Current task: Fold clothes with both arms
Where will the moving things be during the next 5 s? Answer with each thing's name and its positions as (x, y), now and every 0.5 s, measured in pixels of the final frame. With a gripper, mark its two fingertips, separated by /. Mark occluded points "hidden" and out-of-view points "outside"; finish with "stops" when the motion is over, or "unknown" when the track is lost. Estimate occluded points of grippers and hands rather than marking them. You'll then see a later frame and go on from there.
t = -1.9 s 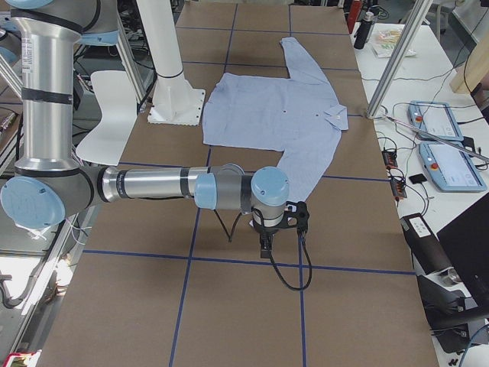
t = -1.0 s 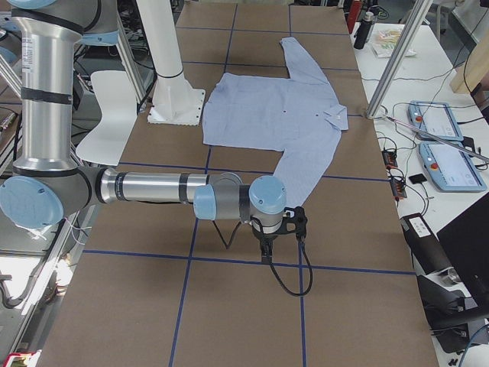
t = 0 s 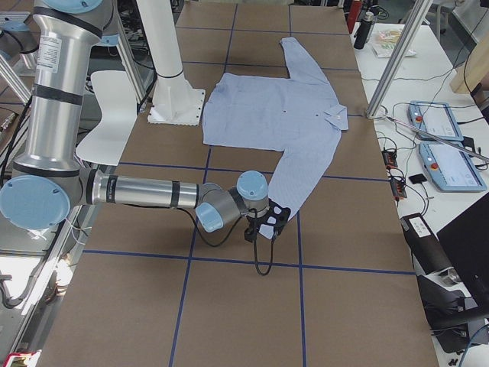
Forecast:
light blue shirt: (281, 125) (281, 125) (281, 125) (281, 125) (281, 124) (281, 123) (281, 121) (280, 117) (279, 114) stops
robot's right gripper: (265, 217)/(254, 237) (259, 216)/(248, 235) (257, 218)/(247, 236) (258, 218)/(250, 231) (258, 219)/(257, 220) (266, 202)/(266, 203) (293, 157)/(293, 157) (302, 118)/(302, 118) (305, 98)/(305, 98) (303, 88)/(303, 88) (304, 84)/(304, 84)

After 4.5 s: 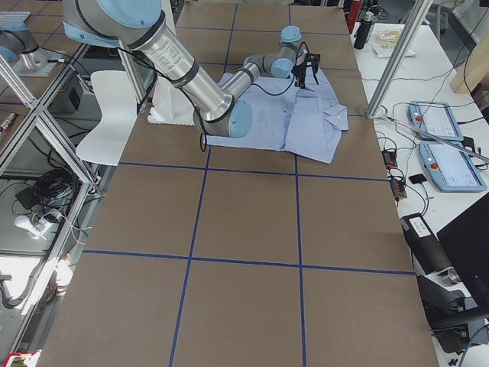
robot's left gripper: outside outside outside outside (290, 4)/(287, 9) (290, 21)/(290, 26) (286, 33)/(287, 37) (288, 36)/(288, 40) stops
robot's right gripper: (303, 88)/(303, 88) (304, 84)/(304, 84) (305, 83)/(305, 84) (302, 78)/(301, 85) (303, 70)/(298, 84) (311, 95)/(304, 109) (314, 116)/(307, 131) (314, 119)/(307, 135) (315, 119)/(308, 135) (315, 119)/(308, 135) (315, 124)/(307, 140)

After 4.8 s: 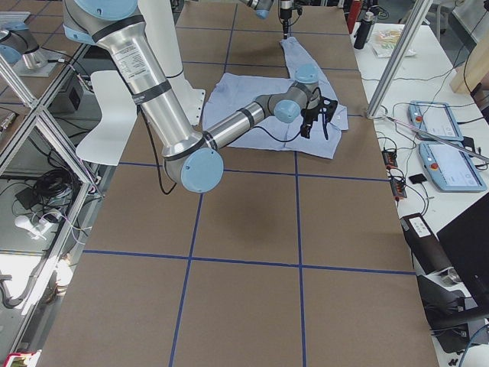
robot's left gripper: (285, 40)/(285, 40) (291, 38)/(291, 38) (303, 47)/(303, 47) (302, 74)/(302, 74) (302, 93)/(302, 93) (295, 101)/(295, 101) (289, 107)/(289, 107) (286, 116)/(287, 116) (285, 113)/(287, 115) (278, 93)/(279, 95) (273, 68)/(272, 68)
robot's right gripper: (315, 121)/(308, 137) (317, 128)/(309, 144) (318, 143)/(311, 160) (319, 167)/(314, 185) (317, 180)/(313, 199) (318, 181)/(314, 200) (318, 181)/(314, 200) (317, 182)/(313, 201) (317, 181)/(313, 200) (299, 163)/(292, 181) (268, 141)/(255, 157)

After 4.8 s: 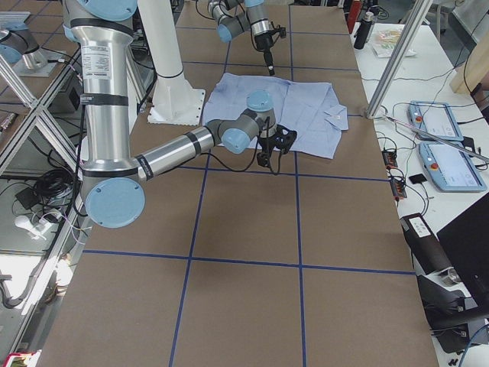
robot's left gripper: (273, 77)/(273, 77) (272, 58)/(271, 58) (270, 51)/(270, 51) (270, 51)/(270, 51) (270, 51)/(270, 52) (270, 52)/(270, 52) (270, 52)/(270, 52) (270, 51)/(270, 52) (270, 52)/(271, 53) (268, 52)/(270, 52) (256, 49)/(258, 51)
robot's right gripper: (279, 150)/(269, 166) (251, 134)/(238, 148) (228, 133)/(215, 144) (219, 128)/(206, 138) (217, 132)/(205, 141) (215, 135)/(203, 142) (213, 137)/(202, 144) (211, 140)/(202, 145) (207, 140)/(203, 143) (205, 140)/(204, 141) (202, 143)/(202, 143)

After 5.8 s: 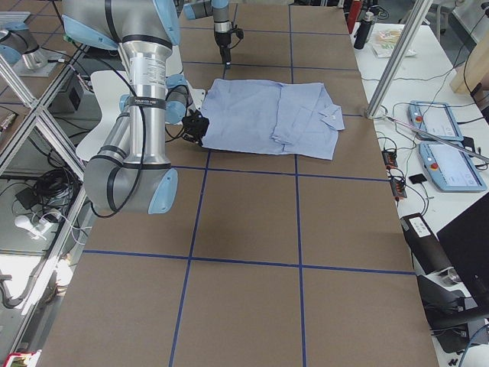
robot's left gripper: (226, 64)/(229, 69) (222, 71)/(226, 76) (218, 74)/(222, 80) (216, 77)/(219, 82) (216, 78)/(219, 83) (215, 79)/(218, 83) (215, 82)/(216, 83) (214, 80)/(214, 80) (213, 77)/(213, 77) (211, 70)/(211, 70) (228, 60)/(228, 60)
robot's right gripper: (201, 145)/(201, 146) (201, 146)/(201, 146) (201, 146)/(201, 146) (201, 146)/(201, 146) (201, 147)/(201, 147) (201, 147)/(201, 147) (201, 148)/(201, 148) (201, 148)/(201, 148) (201, 147)/(201, 148) (208, 140)/(208, 141) (228, 131)/(228, 131)

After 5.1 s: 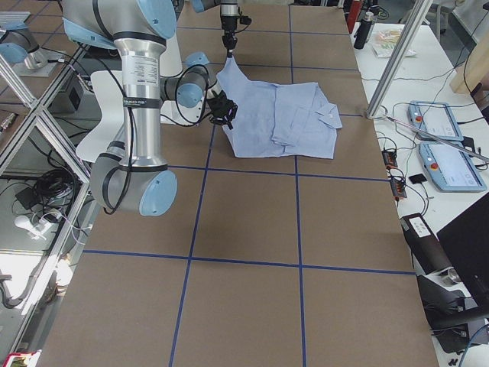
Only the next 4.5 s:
light blue shirt: (277, 117) (284, 118) (290, 119) (294, 119) (298, 119) (300, 119) stops
robot's left gripper: (230, 58)/(230, 58) (242, 52)/(243, 52) (261, 58)/(261, 58) (287, 63)/(287, 63) (299, 68)/(299, 68) (311, 76)/(311, 76) (320, 78)/(320, 78) (323, 78)/(323, 78) (324, 79)/(325, 79) (329, 71)/(332, 72)
robot's right gripper: (231, 129)/(231, 129) (248, 118)/(248, 119) (265, 117)/(265, 118) (289, 121)/(288, 121) (309, 133)/(309, 133) (323, 141)/(322, 141) (326, 149)/(326, 149) (329, 150)/(329, 151) (331, 151)/(330, 152) (338, 139)/(326, 147)

